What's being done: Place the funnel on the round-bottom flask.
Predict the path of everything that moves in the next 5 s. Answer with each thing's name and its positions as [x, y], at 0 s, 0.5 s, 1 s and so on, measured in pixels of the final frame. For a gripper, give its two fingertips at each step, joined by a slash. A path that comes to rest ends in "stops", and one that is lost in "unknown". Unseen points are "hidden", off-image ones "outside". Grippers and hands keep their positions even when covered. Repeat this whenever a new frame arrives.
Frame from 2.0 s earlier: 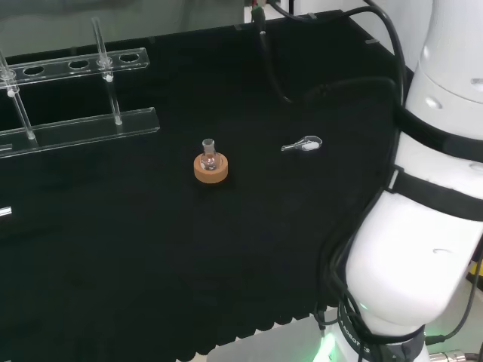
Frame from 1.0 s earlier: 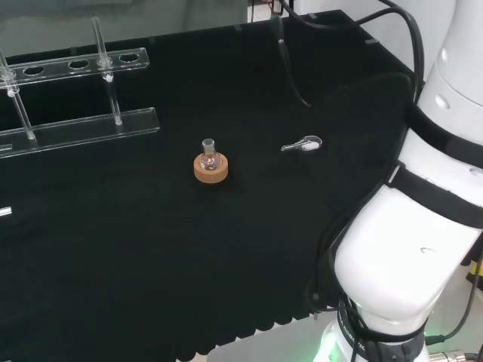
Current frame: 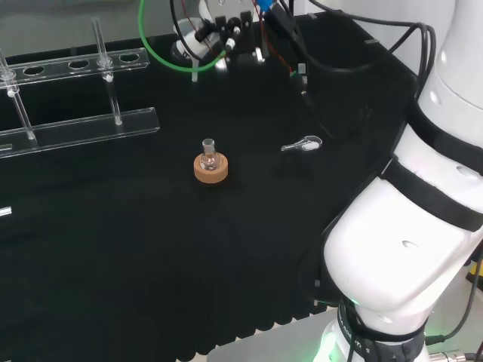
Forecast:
translucent plastic funnel: [191, 44] [197, 68] [200, 87] [200, 97] [199, 105] [200, 111] [202, 115] [203, 118] [201, 119] [195, 124] [195, 126]
robot gripper: [181, 53]/[198, 45] [187, 77]/[205, 69] [190, 95]/[207, 88] [190, 105]/[208, 98] [191, 113]/[208, 106] [192, 119]/[208, 112] [194, 122]/[211, 115] [195, 127]/[211, 120] [193, 130]/[210, 122] [188, 136]/[205, 127] [189, 138]/[206, 130]

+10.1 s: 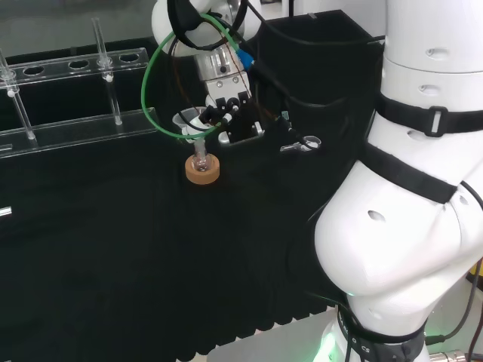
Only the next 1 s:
robot gripper: [187, 135]/[211, 123] [179, 130]/[205, 118] [184, 120]/[212, 110]

